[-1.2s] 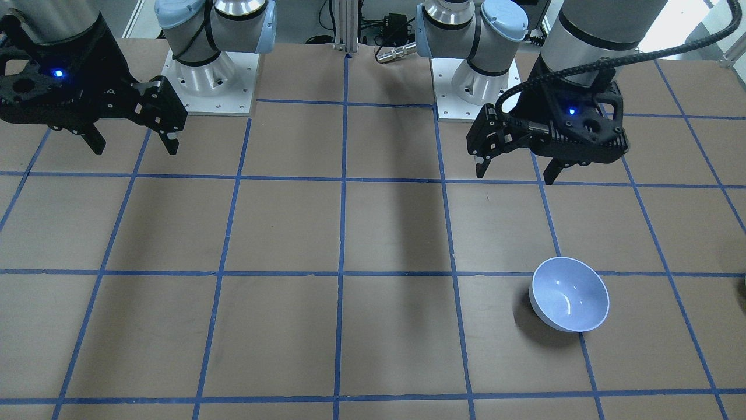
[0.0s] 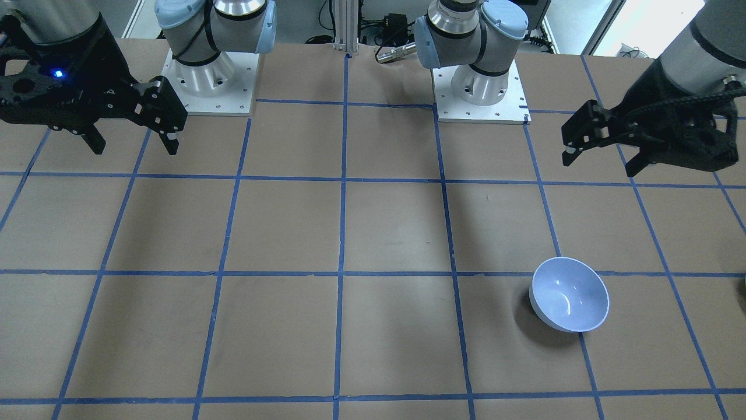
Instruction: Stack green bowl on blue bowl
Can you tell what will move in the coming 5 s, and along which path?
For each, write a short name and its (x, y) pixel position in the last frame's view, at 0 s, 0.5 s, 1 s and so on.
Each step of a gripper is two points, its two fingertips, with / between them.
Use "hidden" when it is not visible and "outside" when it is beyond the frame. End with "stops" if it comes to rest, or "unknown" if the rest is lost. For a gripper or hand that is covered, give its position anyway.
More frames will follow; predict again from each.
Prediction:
green bowl: hidden hidden hidden hidden hidden hidden hidden (745, 266) (697, 276) (637, 288) (612, 290)
robot's left gripper: (625, 172)/(568, 162) outside/(694, 164) outside outside outside outside outside outside (705, 241)/(704, 239) (619, 251)/(619, 249) (578, 254)/(577, 252)

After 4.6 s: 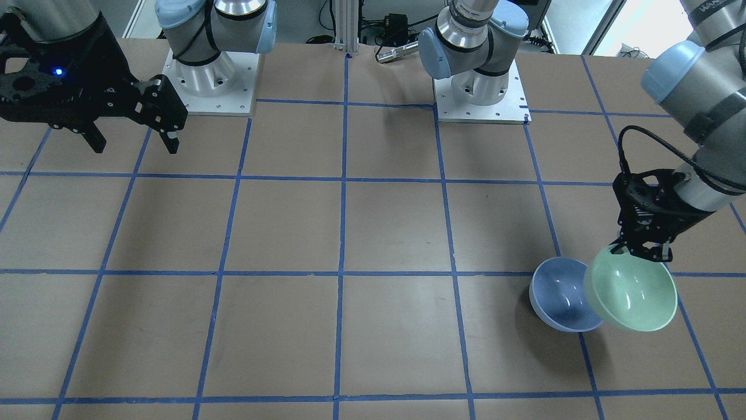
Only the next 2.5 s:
green bowl: (631, 289) (610, 290) (590, 291) (575, 292) stops
robot's left gripper: (613, 251)/(612, 249) (576, 255)/(575, 253) (571, 260)/(570, 257) (589, 251)/(572, 217) (597, 196)/(558, 156) (525, 177)/(474, 152)

